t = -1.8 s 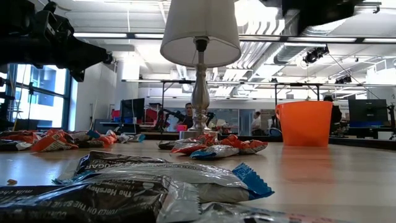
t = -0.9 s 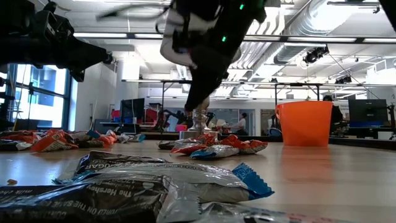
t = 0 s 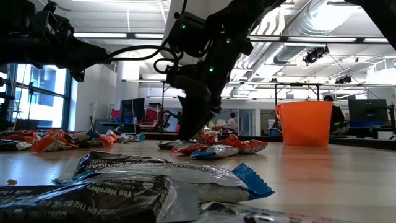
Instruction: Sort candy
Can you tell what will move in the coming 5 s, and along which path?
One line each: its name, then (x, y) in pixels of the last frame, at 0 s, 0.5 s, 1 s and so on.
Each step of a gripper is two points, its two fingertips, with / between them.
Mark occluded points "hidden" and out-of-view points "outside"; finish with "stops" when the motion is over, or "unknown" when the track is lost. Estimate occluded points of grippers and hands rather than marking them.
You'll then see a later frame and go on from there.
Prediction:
small brown chocolate bar: (174, 145) (173, 146) (172, 126) (170, 107) (201, 63) hidden hidden hidden hidden hidden hidden
robot's right gripper: (179, 138)/(184, 138) (179, 151)/(184, 150) (182, 157)/(184, 157) (174, 127)/(175, 127) (222, 51)/(222, 51) (308, 7)/(308, 7) outside outside outside outside outside

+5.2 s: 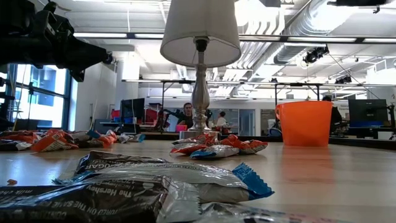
brown Hershey's chocolate bar: (121, 165) (121, 165) (121, 165) (121, 165) (121, 165) (121, 165) (121, 165) (121, 165) (122, 164) (126, 161) (129, 158)
robot's right gripper: outside/(335, 7) (245, 48)/(248, 55) (243, 128)/(248, 131) (224, 105)/(220, 115) (203, 67)/(203, 88) (188, 69)/(191, 88) (181, 74)/(188, 89) (160, 85)/(169, 100) (155, 135)/(164, 142) (137, 172)/(148, 168) (148, 174)/(155, 169)

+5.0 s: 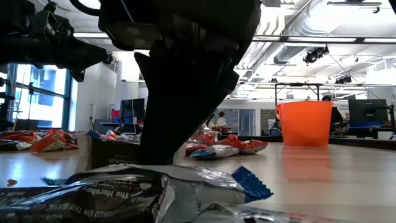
brown Hershey's chocolate bar: (129, 157) (138, 137) (224, 76) (293, 49) (358, 28) (392, 17) hidden hidden hidden hidden hidden
robot's right gripper: (149, 174)/(155, 169) (158, 154)/(159, 154) (247, 78)/(247, 78) (303, 14)/(302, 15) (376, 21)/(376, 22) outside outside outside outside (323, 47)/(308, 71) (186, 43)/(186, 66)

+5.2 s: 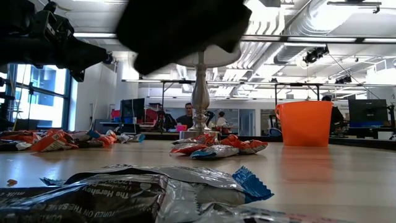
white and blue candy bar: (164, 185) (164, 185) (178, 187) (191, 189) (195, 189) (193, 188) (190, 186) stops
robot's right gripper: (128, 34)/(142, 62) (97, 160)/(121, 155) outside/(164, 218) outside (148, 37)/(149, 39) (339, 12)/(339, 12) outside outside outside outside outside

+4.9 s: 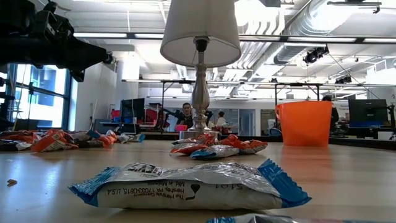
robot's right gripper: outside outside (285, 25)/(287, 27) (278, 24)/(280, 29) (292, 18)/(294, 23) (309, 33)/(311, 36) (272, 49)/(274, 51) (235, 55)/(237, 58) (247, 59)/(241, 61) (241, 90)/(235, 91) (237, 125)/(230, 125)

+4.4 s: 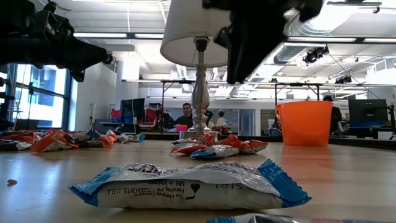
white and blue candy bar: (215, 152) (215, 152) (215, 152) (209, 152) (187, 151) (178, 150) (181, 149) (207, 120) (237, 82) (258, 47) (276, 4)
robot's right gripper: (239, 82)/(233, 83) (240, 118)/(233, 118) (233, 126)/(224, 126) (227, 146)/(215, 144) (212, 168)/(200, 164) (202, 175)/(197, 172) (204, 167)/(204, 167) (228, 127)/(228, 127) (252, 78)/(251, 79) (261, 53)/(261, 53) (280, 2)/(280, 2)

